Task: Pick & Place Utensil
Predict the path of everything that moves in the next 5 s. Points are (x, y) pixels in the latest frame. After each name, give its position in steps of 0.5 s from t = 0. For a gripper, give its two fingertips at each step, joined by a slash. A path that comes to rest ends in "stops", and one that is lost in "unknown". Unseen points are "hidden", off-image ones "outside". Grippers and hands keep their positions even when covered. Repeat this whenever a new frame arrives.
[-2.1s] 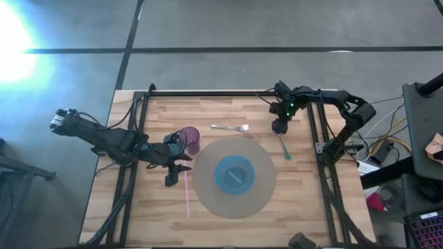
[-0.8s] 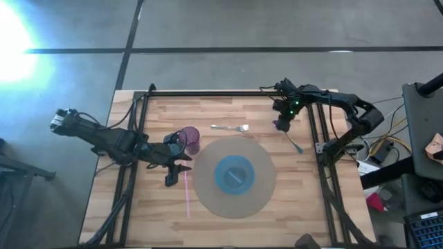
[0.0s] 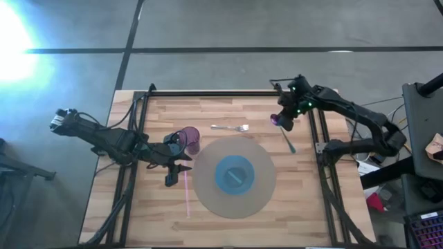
iridescent spoon: (282, 133) (280, 136) (277, 140) (272, 145) (256, 156) (240, 164) (233, 163) (232, 160) (229, 156) (224, 151) (224, 151)
robot's left gripper: (192, 160)/(192, 168) (192, 160)/(192, 168) (192, 160)/(192, 168) (192, 160)/(192, 168) (197, 158)/(197, 170) (204, 160)/(203, 173) (211, 164)/(210, 177) (221, 166)/(219, 180) (223, 158)/(223, 172) (223, 158)/(223, 171) (223, 163)/(223, 165)
robot's right gripper: (276, 118)/(276, 118) (274, 122)/(274, 122) (272, 125)/(272, 125) (268, 129)/(268, 129) (256, 139)/(256, 138) (240, 147)/(240, 147) (237, 146)/(237, 146) (237, 144)/(237, 144) (238, 139)/(238, 139) (234, 135)/(234, 134) (234, 133)/(234, 133)

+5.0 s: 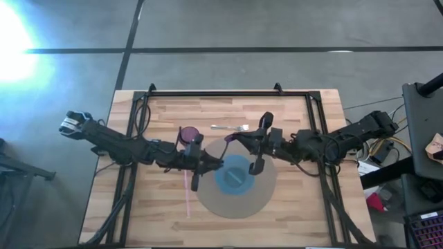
iridescent spoon: (224, 151) (223, 152) (221, 150) (218, 145) (220, 141) (225, 141) (224, 153) (221, 165) (220, 168) (220, 165) (217, 171)
robot's left gripper: (223, 163)/(223, 165) (222, 164)/(222, 164) (220, 164)/(220, 164) (211, 158)/(211, 158) (203, 156)/(203, 156) (207, 153)/(207, 153) (206, 163)/(206, 163) (199, 176)/(199, 176) (201, 179)/(201, 179) (206, 175)/(206, 175) (203, 180)/(203, 180)
robot's right gripper: (234, 133)/(234, 133) (234, 135)/(234, 135) (234, 139)/(236, 133) (247, 134)/(249, 125) (260, 129)/(262, 120) (264, 128)/(265, 119) (262, 131)/(264, 121) (262, 133)/(264, 123) (262, 134)/(264, 124) stops

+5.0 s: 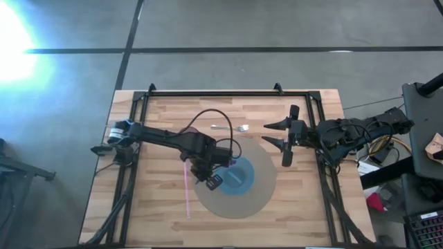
iridescent spoon: (217, 171) (218, 176) (219, 178) (219, 179) (219, 181) (222, 178) (224, 176) (224, 176) (224, 177) (226, 178) (229, 179)
robot's left gripper: (203, 180)/(203, 180) (204, 187)/(204, 187) (208, 189)/(208, 189) (205, 190)/(205, 190) (208, 190)/(209, 191) (212, 188)/(212, 188) stops
robot's right gripper: (262, 136)/(264, 127) (262, 137)/(264, 127) (262, 137)/(264, 127) (262, 137)/(264, 128) (262, 137)/(263, 128) (262, 137)/(263, 128) (262, 137)/(263, 128) (269, 133)/(270, 125) stops

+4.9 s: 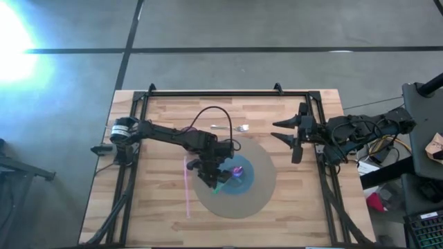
robot's left gripper: (211, 187)/(215, 188) (215, 186)/(219, 188) (219, 183)/(222, 185) (217, 167)/(218, 171) (206, 154)/(206, 159) (201, 163)/(200, 167) (193, 162)/(191, 167) stops
robot's right gripper: (271, 133)/(273, 125) (271, 133)/(273, 125) (272, 133)/(273, 126) (272, 135)/(273, 128) (269, 138)/(271, 132) (268, 134)/(272, 128) (261, 129)/(268, 123) (257, 122)/(264, 118) (254, 120)/(260, 117) (255, 116)/(261, 113) (252, 121)/(257, 119)

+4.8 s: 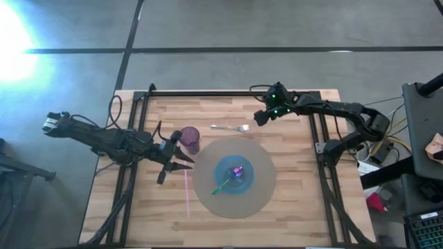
silver fork: (230, 128) (230, 128) (230, 128) (230, 128) (230, 128) (230, 129) (230, 130) (230, 129) (232, 121) (238, 114) (242, 122)
robot's right gripper: (254, 119)/(259, 116) (250, 123)/(256, 120) (245, 126)/(250, 125) (245, 128)/(250, 127) (242, 128)/(247, 127) (244, 127)/(246, 127) (244, 127)/(245, 127) (244, 124)/(244, 124) (246, 117)/(246, 117) (257, 107)/(257, 107) (262, 115)/(262, 115)

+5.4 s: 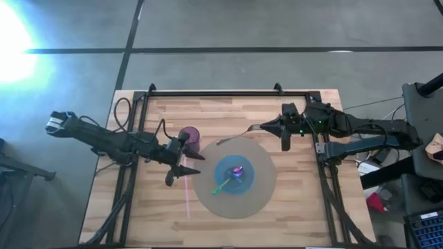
silver fork: (240, 135) (239, 137) (237, 137) (232, 140) (225, 143) (217, 145) (212, 145) (211, 143) (211, 142) stops
robot's left gripper: (204, 159)/(200, 171) (209, 155)/(206, 169) (212, 146)/(212, 160) (212, 143)/(213, 157) (212, 139)/(213, 153) (211, 137)/(212, 152) (211, 138)/(212, 150) (211, 142)/(211, 143) (211, 142)/(211, 143) (212, 142)/(212, 142) (209, 134)/(209, 134)
robot's right gripper: (260, 126)/(260, 126) (260, 128)/(260, 128) (259, 129)/(259, 129) (249, 136)/(249, 136) (243, 140)/(243, 140) (236, 140)/(236, 140) (233, 141)/(233, 140) (233, 140)/(233, 140) (232, 141)/(233, 141) (233, 143)/(234, 138) (249, 139)/(250, 131)

